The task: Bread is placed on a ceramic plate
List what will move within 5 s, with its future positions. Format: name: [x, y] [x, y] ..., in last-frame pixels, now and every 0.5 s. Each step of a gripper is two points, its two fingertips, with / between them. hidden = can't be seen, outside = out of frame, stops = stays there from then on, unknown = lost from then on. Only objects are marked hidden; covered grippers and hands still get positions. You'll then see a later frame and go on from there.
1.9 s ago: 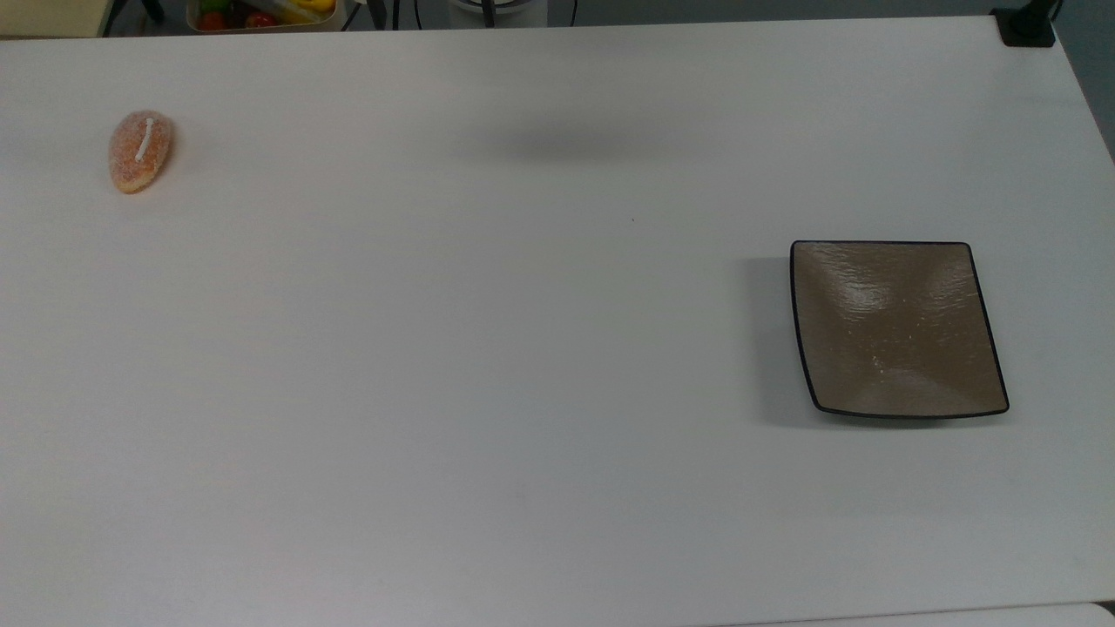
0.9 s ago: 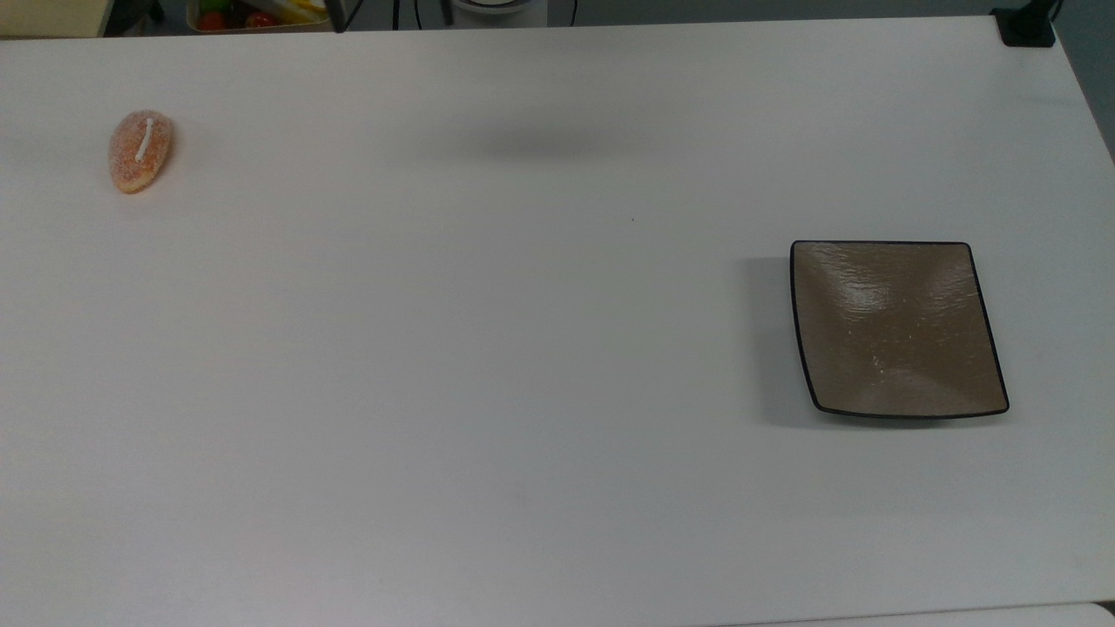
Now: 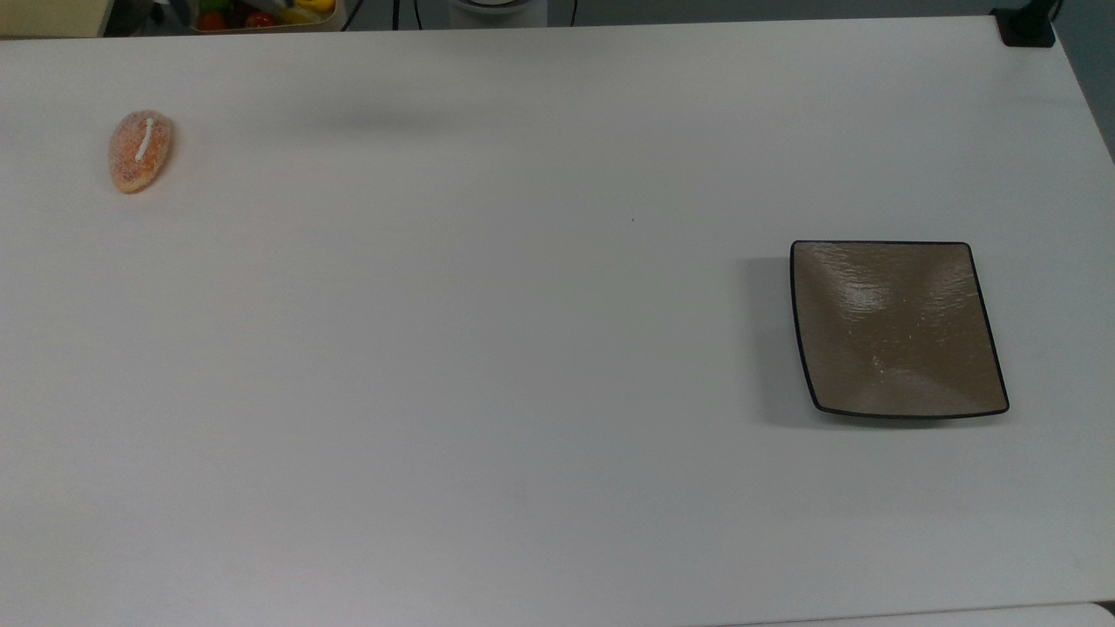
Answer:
sugared bread roll: [141, 152] [141, 152] [141, 152] [141, 152] [141, 152] [141, 152] [140, 152] [139, 132] [141, 105] [253, 88] [447, 114]
gripper: [195, 22]/[290, 7] [73, 23]/[162, 23] [80, 83]/[160, 89] [86, 109]/[160, 118] [101, 129]/[172, 138] [105, 144]/[176, 153] [132, 151]/[166, 156] [144, 148]/[159, 150] [147, 103]/[163, 104] [205, 65]/[224, 63] [438, 103]/[457, 100]

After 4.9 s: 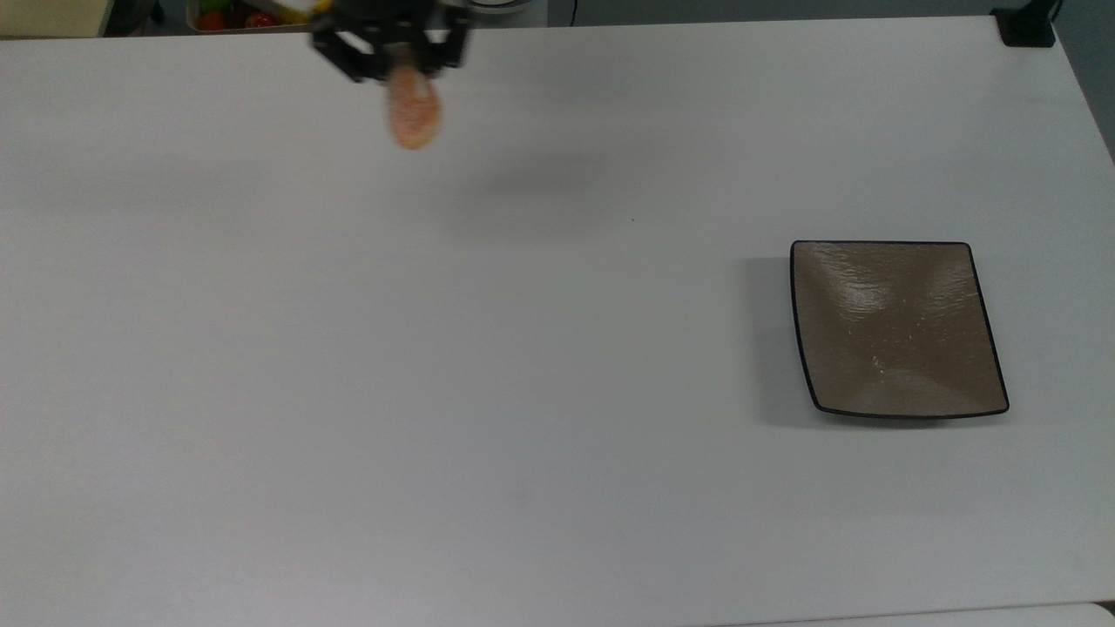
sugared bread roll: [411, 105] [677, 172] [860, 254] [897, 302] [893, 321] [891, 329] stops
gripper: [401, 99]/[420, 96] [663, 170]/[682, 166] [843, 259]/[860, 254] [878, 309]/[894, 303] [871, 330]/[901, 319] [853, 331]/[926, 303] [874, 323]/[953, 292] [775, 245]/[871, 222] [576, 59]/[679, 58] outside outside

